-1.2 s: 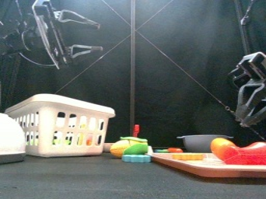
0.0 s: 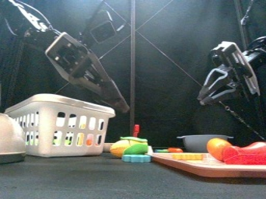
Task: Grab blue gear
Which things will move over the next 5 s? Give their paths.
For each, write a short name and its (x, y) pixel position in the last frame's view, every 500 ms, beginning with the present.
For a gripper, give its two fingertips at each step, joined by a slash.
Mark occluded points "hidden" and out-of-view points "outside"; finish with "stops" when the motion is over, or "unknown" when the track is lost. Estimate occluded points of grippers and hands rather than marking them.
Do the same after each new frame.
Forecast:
blue gear: (136, 158) (136, 158) (136, 158) (136, 158) (137, 158) (137, 158) (133, 158) (129, 158) (124, 158) stops
left gripper: (127, 111)/(123, 111) (131, 138)/(127, 138) (133, 150)/(130, 146) (135, 157)/(133, 151) (137, 160)/(134, 153) (138, 162)/(135, 155) (133, 161)/(131, 155) (128, 160)/(127, 154) (122, 159)/(123, 154) (125, 157)/(124, 153) (125, 158)/(124, 154)
right gripper: (199, 99)/(202, 104) (197, 107)/(200, 112) (197, 109)/(200, 114) (197, 112)/(201, 116) (197, 113)/(201, 118) (198, 115)/(202, 119) stops

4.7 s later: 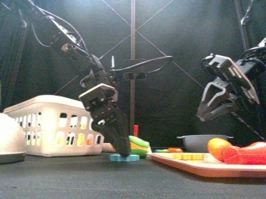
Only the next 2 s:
left gripper: (126, 156)/(125, 152) (125, 160)/(124, 154) (125, 161)/(124, 156) (124, 161)/(123, 156) (121, 161)/(121, 157)

